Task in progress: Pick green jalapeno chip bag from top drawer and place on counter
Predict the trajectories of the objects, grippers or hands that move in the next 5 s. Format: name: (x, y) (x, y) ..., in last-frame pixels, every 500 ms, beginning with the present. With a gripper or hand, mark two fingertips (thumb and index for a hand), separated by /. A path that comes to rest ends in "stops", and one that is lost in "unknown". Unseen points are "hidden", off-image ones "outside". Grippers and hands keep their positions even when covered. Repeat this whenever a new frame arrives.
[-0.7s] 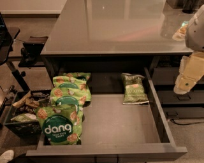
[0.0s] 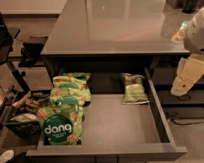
robot gripper: (175, 93)/(173, 40) (160, 99)/(161, 52) (145, 105)/(149, 64) (135, 109)/(141, 73) (132, 107)/(141, 71) (129, 105)/(139, 70) (127, 101)/(135, 68) (126, 98)/(132, 67) (128, 97)/(133, 69) (129, 98)/(133, 71) (130, 99)/(134, 72)
human hand: outside outside outside outside outside outside outside outside outside (1, 121)/(6, 121) (0, 125)/(5, 124)

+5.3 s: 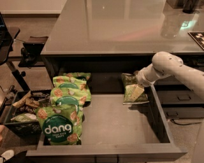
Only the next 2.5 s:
green jalapeno chip bag: (134, 89) (134, 89) (134, 89) (134, 88) (135, 88) (137, 81)
robot gripper: (132, 100)/(135, 73) (131, 97)/(134, 76) (130, 95)/(132, 79) (131, 93)/(132, 80) (132, 92)/(133, 80) (134, 86)/(135, 72)

